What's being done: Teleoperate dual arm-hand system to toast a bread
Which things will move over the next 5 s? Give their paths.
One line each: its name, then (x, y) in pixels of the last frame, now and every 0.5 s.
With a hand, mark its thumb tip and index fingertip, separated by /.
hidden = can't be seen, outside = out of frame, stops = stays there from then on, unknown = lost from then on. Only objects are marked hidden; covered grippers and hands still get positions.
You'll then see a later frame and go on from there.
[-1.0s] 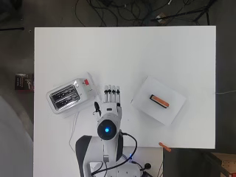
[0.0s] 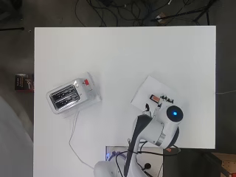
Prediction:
bread slice with brown crust: (160, 101) (160, 99) (161, 97) (161, 94) (90, 78) (65, 81) hidden hidden hidden hidden (60, 92)
white five-fingered robot hand: (147, 104)/(161, 97) (152, 102)/(162, 94) (156, 99)/(164, 91) (161, 97)/(166, 88) (90, 80)/(93, 71) (66, 82)/(63, 74) (69, 85)/(65, 76) (67, 86)/(63, 77) (65, 90)/(60, 81) (63, 92)/(58, 84) (61, 92)/(57, 82)

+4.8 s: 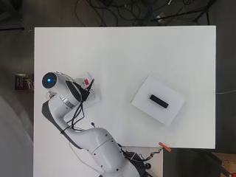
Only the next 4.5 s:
white five-fingered robot hand: (62, 91)/(58, 83) (60, 92)/(57, 81) (61, 88)/(62, 72) (72, 77)/(80, 58) (86, 72)/(95, 55) (85, 74)/(91, 59) (84, 76)/(89, 60) (83, 79)/(87, 62) (83, 80)/(87, 64) (87, 83)/(91, 69)

